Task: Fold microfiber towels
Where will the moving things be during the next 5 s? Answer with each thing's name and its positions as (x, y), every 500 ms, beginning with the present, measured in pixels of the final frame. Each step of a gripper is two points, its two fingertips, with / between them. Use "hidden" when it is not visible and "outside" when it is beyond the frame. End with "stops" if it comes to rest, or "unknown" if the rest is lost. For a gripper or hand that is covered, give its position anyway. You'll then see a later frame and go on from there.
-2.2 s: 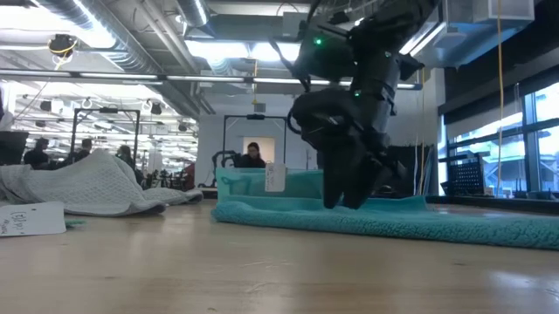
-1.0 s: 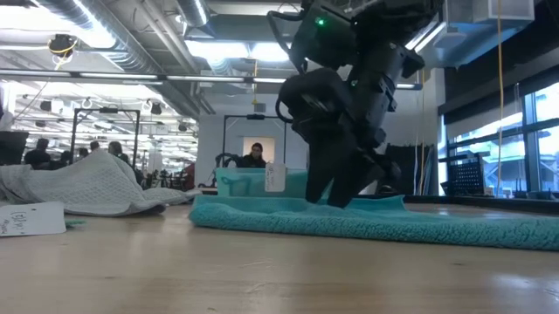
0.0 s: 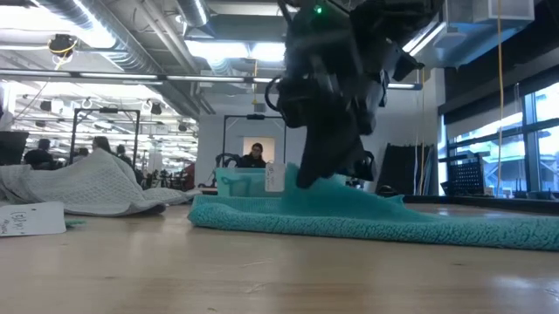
teal microfiber towel: (376, 215) (362, 161) (358, 214) (380, 247) (387, 246) (429, 241) (472, 229) (472, 229) (473, 229) (483, 229) (493, 227)
robot's right gripper: (301, 185)/(301, 186) (301, 45)/(301, 47) outside/(313, 29) (314, 142)/(335, 176) (487, 230)/(499, 239) outside (501, 158)/(497, 159) (395, 135)/(408, 155) (412, 189)/(418, 212) outside outside

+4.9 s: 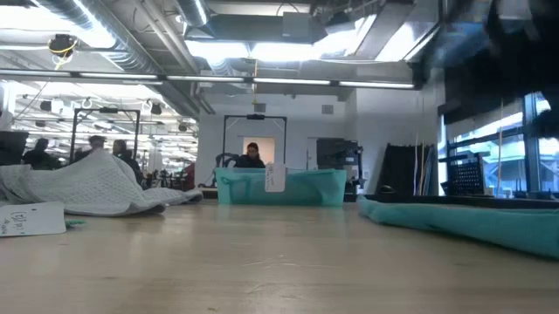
teal microfiber towel: (493, 227) (493, 227) (493, 227) (493, 227) (493, 227) (493, 227) (492, 226) (487, 221) (492, 197) (487, 170) (485, 184)
robot's right gripper: outside (420, 83)/(426, 99) (431, 209)/(444, 216) (341, 139)/(364, 176) (523, 134)/(485, 155) outside/(540, 172) outside/(517, 219) (493, 222)/(472, 211) (479, 145)/(479, 144) (476, 87)/(476, 87) outside

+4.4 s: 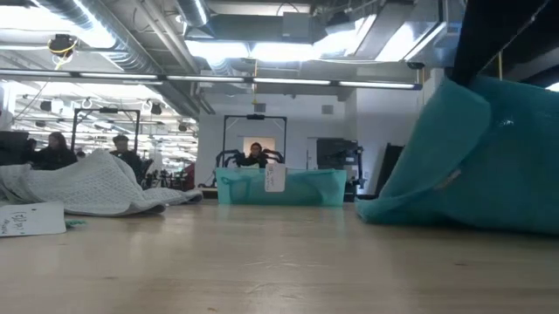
teal microfiber towel: (487, 167) (485, 181) (483, 195) (480, 208) stops
robot's left gripper: outside outside outside outside outside (538, 2)/outside (536, 44)/outside outside outside outside outside
robot's right gripper: (459, 88)/(459, 88) outside outside (484, 20)/(487, 28) outside outside outside outside outside stops

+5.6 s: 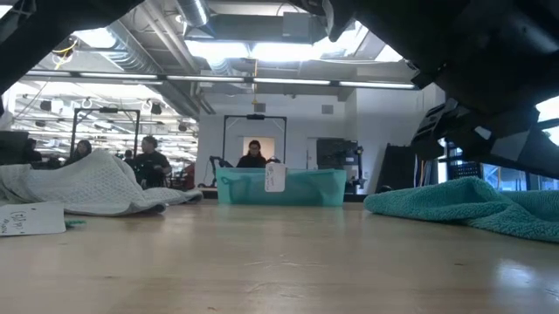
teal microfiber towel: (480, 208) (480, 208) (480, 208) (482, 213) (482, 212) (482, 212) (489, 197) (440, 212) (431, 223) (428, 242) (432, 243)
robot's left gripper: outside (548, 193)/outside outside outside (554, 214)/outside (545, 210)/outside (435, 159)/(436, 159) (327, 181)/(330, 182) (293, 190)/(307, 191) (252, 150)/(262, 143) (308, 63)/(320, 58)

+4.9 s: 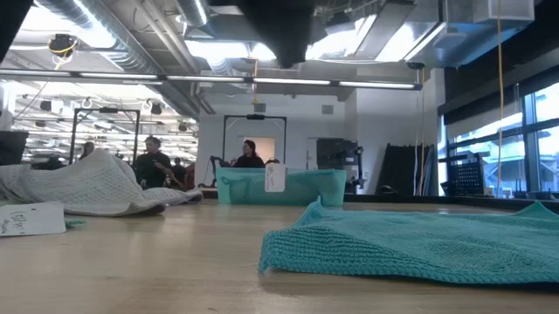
teal microfiber towel: (428, 242) (447, 245) (449, 245) (441, 244) (432, 242) (428, 241) stops
robot's left gripper: (286, 67)/(296, 62) (332, 74)/(343, 69) (393, 150)/(403, 149) (337, 212)/(342, 214) (300, 211)/(304, 213) (301, 114)/(307, 111) outside outside (199, 51)/(201, 48) (146, 134)/(144, 136) (127, 169)/(135, 171)
robot's right gripper: outside outside outside outside outside outside/(557, 154) outside/(483, 17) outside stops

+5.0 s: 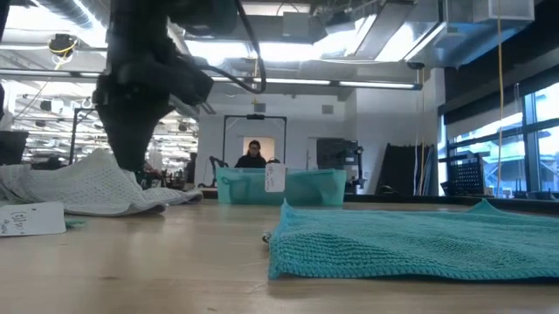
gray waffle-weave towel: (80, 187) (80, 187) (80, 187) (80, 187) (82, 187) (83, 186) (100, 177) (140, 153) (178, 136) (264, 139) (281, 138)
robot's left gripper: (127, 169)/(135, 171) (137, 183)/(156, 185) (131, 209)/(151, 212) (118, 214)/(137, 219) (128, 216)/(135, 218) (130, 216)/(130, 216) (180, 171)/(180, 171) (221, 80)/(221, 80) (240, 18)/(240, 18) outside outside

